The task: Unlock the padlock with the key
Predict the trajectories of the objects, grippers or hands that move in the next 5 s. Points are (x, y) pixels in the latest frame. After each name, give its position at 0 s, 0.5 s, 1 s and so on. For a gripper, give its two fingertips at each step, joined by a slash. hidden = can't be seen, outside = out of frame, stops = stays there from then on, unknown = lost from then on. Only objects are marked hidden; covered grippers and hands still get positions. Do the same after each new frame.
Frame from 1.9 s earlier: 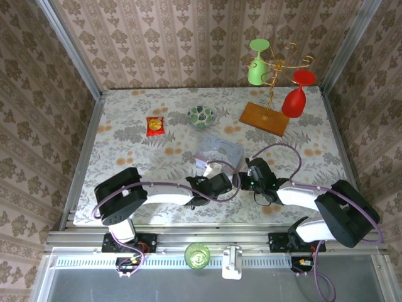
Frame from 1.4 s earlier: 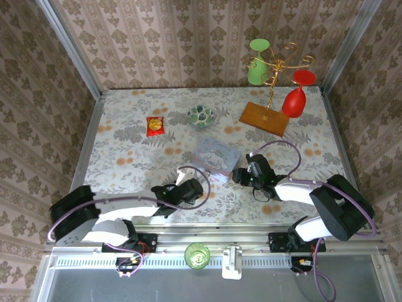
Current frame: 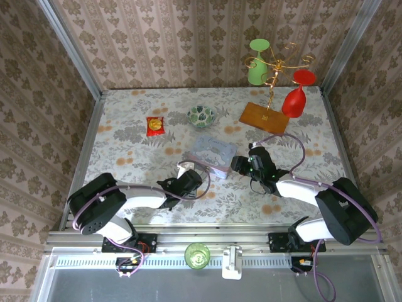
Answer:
light blue tin box: (213, 157) (212, 156) (211, 155) (209, 154) (208, 152) stops
robot's left gripper: (187, 180)/(190, 180) (188, 180)/(189, 180) (188, 179)/(189, 179) (186, 171)/(186, 171) (186, 181)/(197, 183) (195, 178)/(203, 179) (186, 171)/(186, 171) (195, 170)/(202, 172) (187, 172)/(187, 172) (196, 169)/(218, 173) (196, 171)/(212, 173)
robot's right gripper: (233, 160)/(241, 163) (228, 154)/(235, 156) (225, 152)/(231, 154) (224, 152)/(231, 154) (223, 152)/(229, 153) stops

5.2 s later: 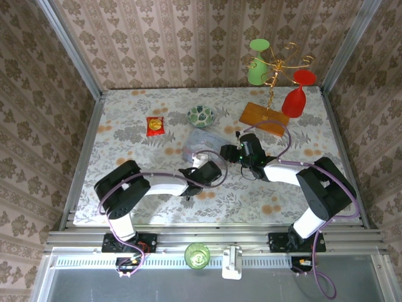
light blue tin box: (207, 150) (206, 146) (207, 144) (209, 143) (209, 143) (209, 142) (209, 142) (209, 142) (210, 142) stops
robot's left gripper: (195, 173)/(205, 174) (196, 173)/(196, 173) (199, 168)/(199, 169) (221, 166)/(221, 166) (196, 141)/(209, 151) (188, 174)/(203, 176) (199, 167)/(210, 167) (198, 166)/(207, 167) (201, 166)/(203, 166) (200, 165)/(201, 167) (214, 160)/(215, 162)
robot's right gripper: (223, 150)/(230, 151) (221, 150)/(229, 151) (223, 146)/(231, 148) (225, 145)/(232, 145) (226, 143)/(234, 144) (227, 142)/(234, 143) (227, 142)/(234, 143) (227, 142)/(234, 143) (227, 143)/(235, 144) (230, 140)/(238, 141) (228, 138)/(236, 139)

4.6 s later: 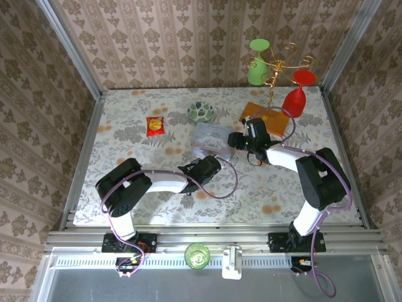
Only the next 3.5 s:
robot's left gripper: (202, 164)/(203, 166) (222, 155)/(223, 157) (223, 159)/(225, 161) (211, 195)/(213, 196) (209, 194)/(218, 194) (163, 169)/(186, 169) (116, 157)/(139, 156) (117, 148)/(138, 147)
robot's right gripper: (230, 139)/(237, 140) (227, 139)/(234, 139) (229, 143)/(238, 144) (235, 142)/(245, 143) (240, 148)/(250, 149) (246, 145)/(267, 144) (272, 158)/(296, 158) (279, 146)/(301, 149)

